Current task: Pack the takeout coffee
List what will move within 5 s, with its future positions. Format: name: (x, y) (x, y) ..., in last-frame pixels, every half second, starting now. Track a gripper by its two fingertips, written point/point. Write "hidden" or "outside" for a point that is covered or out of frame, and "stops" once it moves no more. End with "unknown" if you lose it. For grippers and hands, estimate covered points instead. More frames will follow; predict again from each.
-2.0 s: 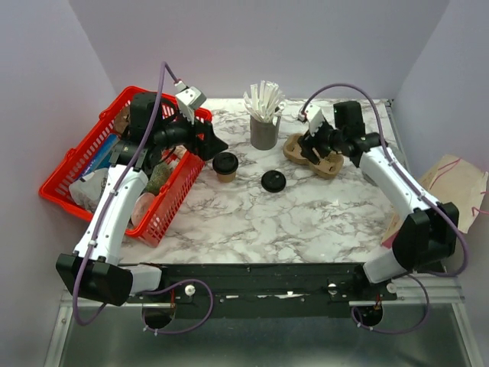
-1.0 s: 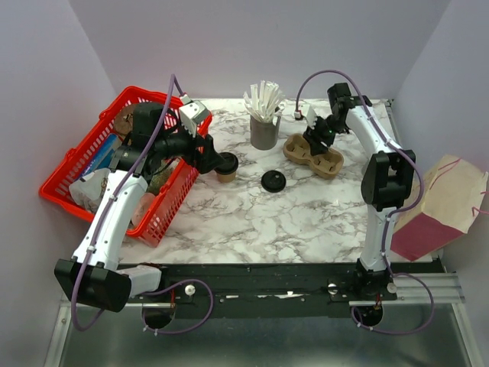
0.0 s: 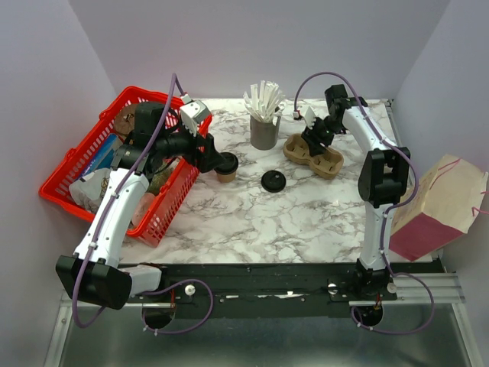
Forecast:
robot's right gripper: (311, 155)/(315, 144) (310, 155)/(315, 144) (311, 155)/(314, 147) (312, 146)/(316, 139) (310, 145)/(315, 135) (310, 148)/(315, 139) (310, 151)/(316, 141) (311, 153)/(316, 144) stops

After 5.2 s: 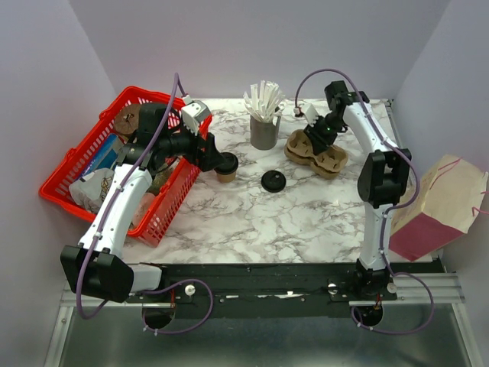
brown cardboard cup carrier: (317, 151) (290, 178) (252, 207) (208, 225) (191, 218) stops
paper bag with pink handles: (437, 206) (437, 206) (437, 206) (437, 206) (437, 206) (437, 206) (437, 206) (437, 206) (435, 204) (432, 202) (424, 198)
robot's left gripper: (209, 145)/(226, 159) (207, 131)/(225, 146) (200, 99)/(221, 116) (198, 104)/(219, 122) (197, 111)/(218, 127) (199, 109)/(220, 126) (255, 122)/(267, 150) (270, 135)/(279, 161) (272, 142)/(281, 167) stops
robot's right gripper: (315, 154)/(318, 148) (306, 166)/(308, 159) (252, 218)/(248, 210) (213, 223)/(204, 218) (210, 224)/(194, 219) (232, 217)/(214, 202) (334, 140)/(340, 132) (458, 157)/(483, 157) (472, 198)/outside (457, 216)/(470, 221) (455, 200)/(455, 200)

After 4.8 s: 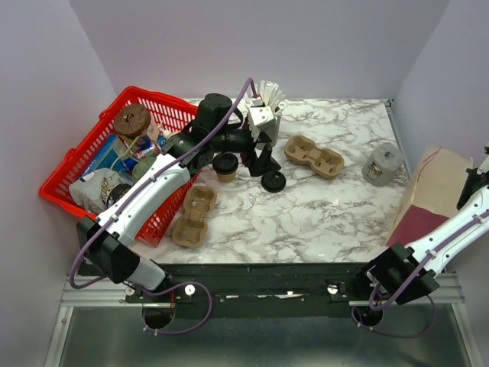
paper bag with pink handles: (431, 200) (410, 196) (389, 192) (373, 190) (365, 187) (358, 183) (348, 176) (344, 174) stops
robot's left gripper: (273, 141)/(282, 167) (273, 142)/(282, 167) (257, 159)/(266, 183) (254, 163)/(263, 187) (240, 172)/(250, 196) (200, 198)/(211, 222) (188, 202)/(203, 218) (186, 196)/(202, 207) (187, 208)/(202, 215) (192, 211)/(204, 217) (195, 213)/(203, 217)
robot's right gripper: (461, 208)/(462, 208) (433, 188)/(433, 188) (414, 175)/(414, 175) (393, 165)/(393, 165) (371, 166)/(371, 166) (374, 160)/(374, 160) stops

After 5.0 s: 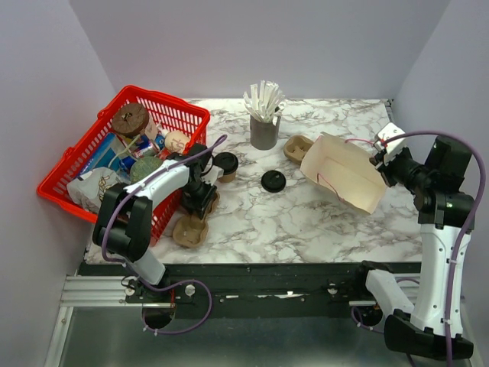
brown cardboard cup carrier: (196, 218) (214, 221) (227, 213) (223, 214) (228, 214) (229, 214) (229, 214) (229, 214) (228, 214) stops
robot's left gripper: (195, 213)/(203, 217) (213, 217)/(219, 222) (228, 207)/(230, 216) (225, 206)/(225, 217) (227, 206)/(230, 220) (230, 201)/(236, 215) (228, 202)/(234, 215) (227, 204)/(233, 217) stops

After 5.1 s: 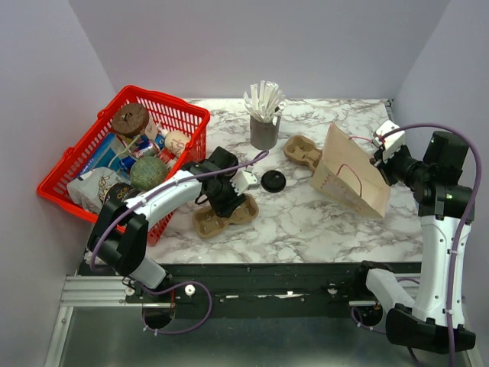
brown cardboard cup carrier: (225, 216) (225, 216) (225, 217) (227, 214) (249, 162) (308, 134) (332, 140) (346, 143) (348, 139) (349, 134) (344, 159)
paper bag with pink handles: (351, 174) (349, 174) (347, 175) (345, 176) (342, 185) (346, 187) (345, 184) (343, 182) (341, 183) stops
robot's left gripper: (226, 206)/(231, 217) (225, 210)/(230, 221) (226, 212)/(229, 220) (227, 213)/(229, 220) (246, 160)/(249, 170) (301, 129)/(303, 140) (322, 131)/(323, 144) (340, 141)/(341, 154) (339, 135)/(340, 148) (343, 125)/(344, 139) (336, 163)/(335, 174)
robot's right gripper: (371, 160)/(371, 160) (371, 160)/(371, 160) (371, 160)/(371, 160) (373, 158)/(373, 158) (369, 169)/(369, 169) (365, 172)/(365, 172) (368, 167)/(368, 167) (368, 162)/(368, 162) (367, 164)/(367, 164) stops

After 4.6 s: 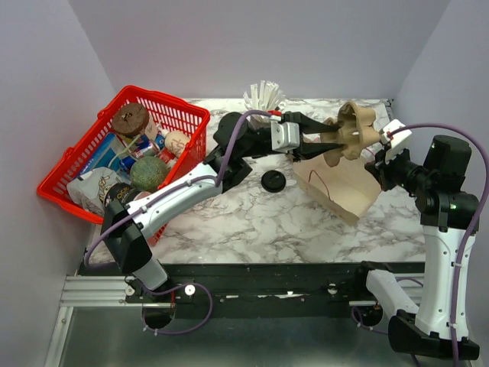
brown cardboard cup carrier: (349, 134) (343, 163) (338, 192) (342, 195) (344, 191) (342, 193) (339, 194) (335, 194) (333, 193) (330, 193) (328, 194)
paper bag with pink handles: (339, 184) (339, 185) (339, 187) (338, 188) (338, 189) (337, 191) (336, 193) (333, 194) (331, 194) (329, 194) (327, 195)
robot's left gripper: (342, 129)/(343, 142) (334, 166)/(333, 178) (329, 183)/(325, 193) (336, 186)/(330, 196) (335, 182)/(330, 191) (331, 188)/(326, 196) (332, 190)/(327, 199) (324, 192)/(318, 200) (323, 191)/(317, 199) (321, 186)/(316, 194) (315, 191)/(309, 198)
robot's right gripper: (366, 165)/(366, 165) (366, 166)/(366, 166) (362, 169)/(362, 169) (361, 171)/(361, 171) (359, 174)/(359, 174) (358, 177)/(358, 177) (354, 183)/(354, 183) (353, 184)/(353, 184) (351, 182)/(351, 182) (347, 187)/(347, 187) (347, 187)/(347, 187)

